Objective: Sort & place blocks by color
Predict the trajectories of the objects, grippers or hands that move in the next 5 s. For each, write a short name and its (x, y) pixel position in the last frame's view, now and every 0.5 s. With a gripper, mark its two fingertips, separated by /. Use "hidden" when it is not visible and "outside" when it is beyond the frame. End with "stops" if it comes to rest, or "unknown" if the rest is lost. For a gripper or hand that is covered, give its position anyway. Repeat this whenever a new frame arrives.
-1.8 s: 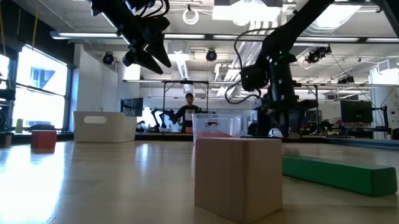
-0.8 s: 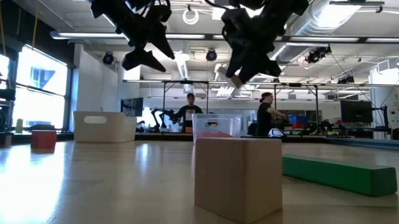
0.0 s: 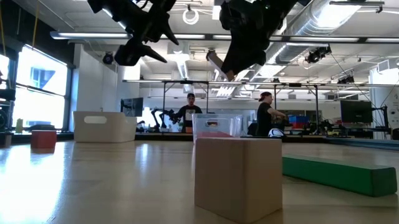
flat wooden block: (221, 65) (218, 45) (214, 59) (207, 67) (202, 72) (202, 71) (202, 72) (202, 72) (201, 73) (201, 76) (196, 82)
robot's left gripper: (167, 61)/(178, 45) (166, 60)/(179, 44) (171, 53)/(183, 36) (187, 68)/(199, 51) (188, 80)/(202, 64) (194, 81)/(206, 66) (199, 75)/(203, 69) (200, 74)/(203, 71) (200, 75)/(203, 71) (200, 75)/(203, 71) (197, 80)/(199, 77)
robot's right gripper: (223, 72)/(225, 76) (221, 51)/(222, 54) (220, 67)/(218, 68) (208, 77)/(206, 77) (207, 81)/(207, 81) (208, 80)/(208, 81) (206, 80)/(206, 80) (206, 80)/(207, 80) (206, 80)/(207, 80) (206, 81)/(209, 81) (207, 81)/(212, 79)

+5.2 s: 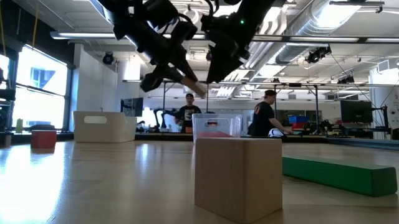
flat wooden block: (193, 86) (165, 94) (130, 98) (117, 105) hidden hidden hidden hidden hidden hidden hidden
long green block: (337, 174) (337, 174) (337, 174) (337, 174) (337, 174) (337, 174) (337, 174) (337, 174) (338, 174) (344, 171) (346, 158)
robot's left gripper: (193, 85)/(195, 82) (167, 101)/(169, 100) (124, 97)/(126, 97) (114, 105)/(116, 105) (113, 105)/(118, 106) (122, 105)/(129, 103) (130, 91)/(138, 86) (130, 86)/(137, 80) (127, 86)/(134, 81) (125, 87)/(132, 83) (121, 88)/(128, 85)
robot's right gripper: (209, 83)/(215, 82) (212, 85)/(219, 85) (211, 86)/(221, 87) (206, 82)/(219, 90) (215, 72)/(235, 87) (238, 66)/(263, 85) (291, 100)/(319, 120) (312, 160)/(345, 171) (329, 192)/(364, 192) (326, 188)/(358, 186) (338, 184)/(346, 183)

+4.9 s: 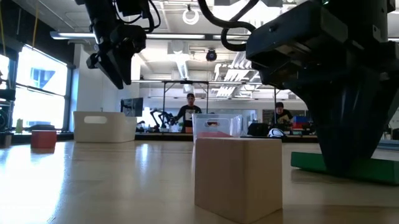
long green block: (350, 168) (333, 117) (358, 46) hidden hidden hidden hidden hidden hidden hidden hidden
robot's left gripper: (122, 88)/(128, 84) (121, 88)/(127, 85) (118, 87)/(124, 83) (88, 87)/(93, 85) (72, 88)/(78, 88) (58, 97)/(64, 98) (54, 96)/(61, 98) (38, 106)/(45, 109) (42, 114)/(51, 117) (44, 122)/(54, 126) (38, 130)/(47, 136)
robot's right gripper: (337, 185)/(347, 183) (326, 126)/(331, 125) (353, 56)/(355, 56) outside outside outside outside outside outside outside outside

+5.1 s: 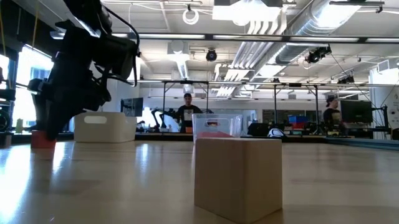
red block: (44, 139) (43, 139) (80, 126) (164, 85) (187, 84) (201, 95) (204, 120) (206, 136) stops
robot's left gripper: (40, 132)/(48, 139) (36, 138)/(40, 142) (73, 127)/(76, 127) (161, 89)/(165, 85) (194, 72)/(198, 68) (201, 102)/(206, 99) (199, 114)/(206, 110) (194, 96)/(201, 87) (152, 65)/(160, 58) (114, 48)/(121, 42) (101, 44)/(109, 36)
robot's right gripper: outside outside outside outside (348, 69)/(364, 65) (320, 72)/(335, 69) (315, 73)/(331, 71) (299, 73)/(314, 73) (269, 66)/(273, 72) (223, 14)/(217, 33) outside

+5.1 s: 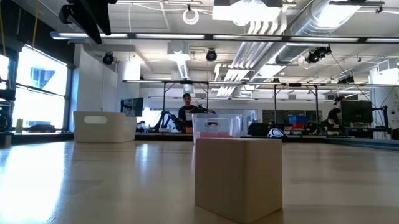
wooden cube: (238, 179) (238, 179) (235, 179) (219, 162) (172, 94) (160, 49) (162, 41) (165, 40) (164, 36) (161, 30) (158, 30)
robot's left gripper: (101, 43)/(109, 35) (101, 43)/(108, 35) (101, 43)/(109, 35) (102, 43)/(110, 36) (104, 44)/(110, 38) (116, 42)/(125, 32) (139, 38)/(149, 26) (154, 40)/(164, 26) (156, 40)/(166, 27) (157, 39)/(167, 26) (160, 35)/(165, 28)
robot's right gripper: outside (254, 39)/(199, 65) (257, 174)/(204, 155) (238, 172)/(214, 165) (171, 91)/(168, 95) (159, 46)/(161, 50) (162, 42)/(165, 42) (166, 41)/(169, 39) (164, 36)/(167, 33) (159, 28)/(163, 26) (158, 25)/(162, 23)

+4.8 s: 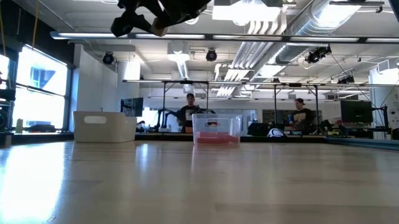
wooden cube: (160, 27) (156, 34) (130, 61) hidden hidden hidden hidden hidden hidden hidden hidden
robot's left gripper: (159, 37)/(166, 26) (158, 38)/(162, 32) (130, 64)/(134, 63) (112, 93)/(116, 94) (110, 105)/(115, 107) (107, 104)/(112, 107) (123, 90)/(128, 90) (142, 46)/(146, 40) (125, 52)/(127, 42) (113, 64)/(113, 54) (109, 70)/(107, 59)
robot's right gripper: (157, 24)/(161, 23) (156, 24)/(163, 23) (162, 26)/(172, 24) (159, 22)/(171, 22) (160, 20)/(172, 20) (160, 21)/(172, 21) (161, 22)/(173, 22) (173, 31)/(184, 33) (183, 29)/(192, 33) (188, 38)/(198, 42) (214, 38)/(220, 40)

